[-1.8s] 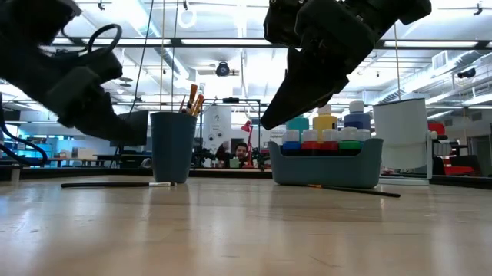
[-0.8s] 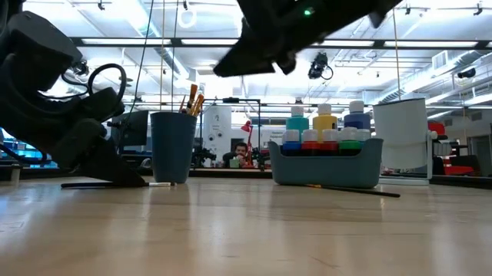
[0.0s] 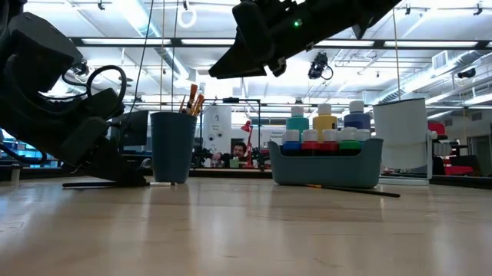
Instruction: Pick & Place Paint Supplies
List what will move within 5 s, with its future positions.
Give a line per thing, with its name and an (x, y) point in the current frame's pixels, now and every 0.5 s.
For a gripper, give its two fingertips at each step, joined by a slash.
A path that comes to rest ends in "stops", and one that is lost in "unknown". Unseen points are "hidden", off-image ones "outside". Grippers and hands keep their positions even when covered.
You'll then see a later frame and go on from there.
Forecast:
black paintbrush with silver ferrule: (120, 184) (124, 179) (124, 179) (134, 168) (137, 164) (138, 161) (138, 158) (139, 159) (149, 158) (158, 157) (163, 156)
robot's left gripper: (142, 182)/(143, 182) (148, 177)/(148, 177) (148, 176)/(148, 176) (156, 163)/(156, 163) (157, 161)/(157, 161) (167, 152)/(167, 152) (167, 153)/(167, 153) (167, 153)/(167, 153) (194, 147)/(193, 143) (209, 147)/(209, 146) (205, 150)/(205, 150)
robot's right gripper: (211, 74)/(217, 75) (208, 100)/(210, 103) (187, 166)/(191, 167) (183, 163)/(190, 167) (181, 155)/(183, 158) (181, 156)/(183, 159) (181, 155)/(182, 158) (182, 157)/(182, 158) (193, 149)/(193, 149) (213, 139)/(213, 139) (214, 140)/(213, 140)

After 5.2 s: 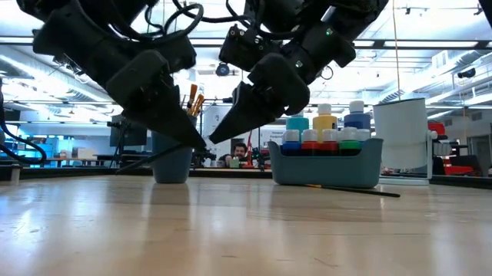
black paintbrush with silver ferrule: (161, 155) (147, 69) (150, 36) (153, 32) (154, 30) (154, 30) (154, 30) (162, 46) (180, 69) (186, 88) (183, 106)
robot's left gripper: (203, 146)/(203, 146) (185, 58)/(186, 57) (176, 28)/(177, 28) (177, 18)/(178, 17) (177, 17)/(178, 17) (177, 17)/(178, 17) (179, 17)/(180, 16) (177, 23)/(179, 22) (190, 64)/(192, 64) (201, 85)/(202, 84) (199, 91)/(203, 90)
robot's right gripper: (213, 139)/(213, 139) (269, 100)/(270, 105) (378, 179)/(372, 177) (367, 187)/(364, 185) (378, 179)/(377, 179) (404, 174)/(392, 176) (401, 176)/(397, 177) (390, 184)/(382, 183) (375, 179)/(367, 181) (370, 175)/(361, 178) (370, 177)/(369, 177)

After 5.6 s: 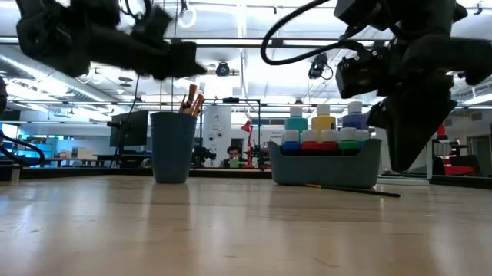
black paintbrush with gold ferrule: (346, 189) (346, 189) (346, 189) (343, 190) (340, 190) (338, 192) (311, 197) (277, 197) (270, 197) stops
robot's left gripper: (196, 71)/(205, 70) (184, 17)/(196, 16) (182, 16)/(193, 16) (182, 16)/(193, 16) (178, 21)/(189, 22) (180, 8)/(191, 5) (185, 35)/(181, 18) (192, 106)/(189, 96) (216, 186)/(217, 188) (205, 214)/(206, 216) (202, 218)/(201, 219)
robot's right gripper: (400, 169)/(397, 170) (408, 188)/(405, 191) (388, 193)/(391, 196) (386, 204)/(387, 203) (404, 207)/(403, 206) (411, 198)/(411, 198) (392, 199)/(391, 199) (337, 203)/(336, 203) (335, 203)/(335, 202) (335, 202)/(335, 202) (321, 180)/(319, 178)

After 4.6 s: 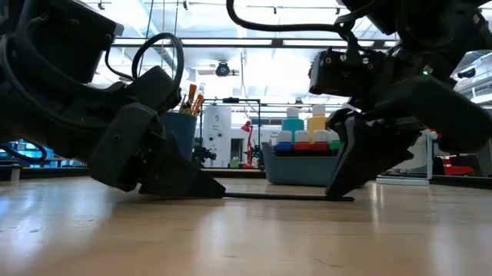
black paintbrush with gold ferrule: (268, 196) (269, 196) (271, 196) (278, 196) (279, 195) (282, 189) (285, 183) (278, 175) (252, 143) (217, 108) (183, 72)
robot's left gripper: (200, 220)/(201, 221) (202, 218)/(202, 218) (212, 206)/(212, 207) (230, 191)/(230, 191) (241, 150)/(241, 151) (231, 170)/(232, 172) (227, 182)/(228, 187) (227, 186)/(227, 186) (202, 131)/(201, 131) (167, 15)/(166, 15) (160, 25)/(160, 25)
robot's right gripper: (335, 202)/(335, 202) (309, 159)/(307, 158) (267, 166)/(265, 168) (270, 206)/(268, 204) (269, 206)/(269, 206) (267, 187)/(267, 187) (266, 181)/(265, 181) (263, 178)/(263, 178) (271, 85)/(266, 92) (277, 20)/(272, 32) (280, 27)/(274, 39)

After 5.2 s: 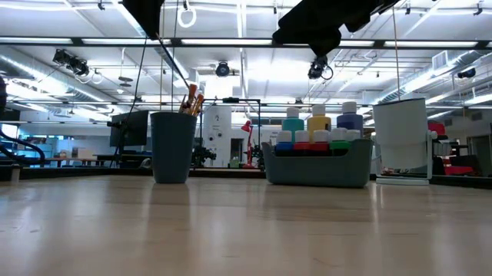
black paintbrush with gold ferrule: (170, 58) (156, 87) (177, 134) (178, 138) stops
black paintbrush with pointed gold tip: hidden hidden hidden hidden hidden hidden hidden hidden hidden (2, 220) (85, 197)
blue cup: (173, 147) (175, 147) (184, 148) stops
robot's left gripper: (156, 39)/(156, 39) (150, 77)/(149, 78) (161, 99)/(159, 99) (195, 83)/(188, 87) outside outside (3, 91)/outside outside outside outside (124, 200)/(122, 200)
robot's right gripper: (280, 29)/(275, 40) (280, 28)/(275, 39) (280, 27)/(274, 39) (280, 28)/(274, 38) (239, 27)/(240, 37) (227, 27)/(230, 39) (225, 42)/(230, 51) stops

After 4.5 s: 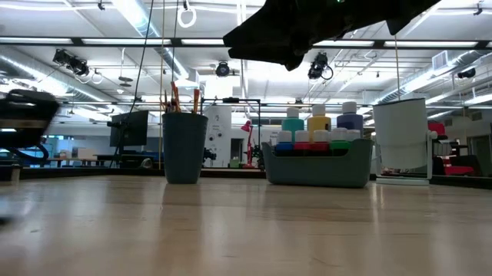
black paintbrush with pointed gold tip: (2, 220) (85, 197) (123, 179) (127, 187) (130, 192) (131, 193) (128, 193) (126, 193) (128, 193) (131, 192) (132, 192)
robot's left gripper: outside (124, 200)/(122, 200) (163, 171)/(162, 171) (172, 165)/(172, 165) (168, 189)/(168, 189) (168, 189)/(167, 190) (167, 190)/(167, 190) (169, 189)/(169, 189) (186, 165)/(185, 165) (156, 146)/(153, 145) (99, 182)/(86, 182)
robot's right gripper: (225, 43)/(230, 54) (225, 43)/(230, 54) (221, 98)/(224, 108) (218, 140)/(219, 151) (210, 182)/(216, 182) (221, 163)/(221, 164) (222, 168)/(226, 167) (180, 186)/(190, 184) (181, 211)/(188, 208) (181, 217)/(183, 215) (182, 208)/(182, 208)

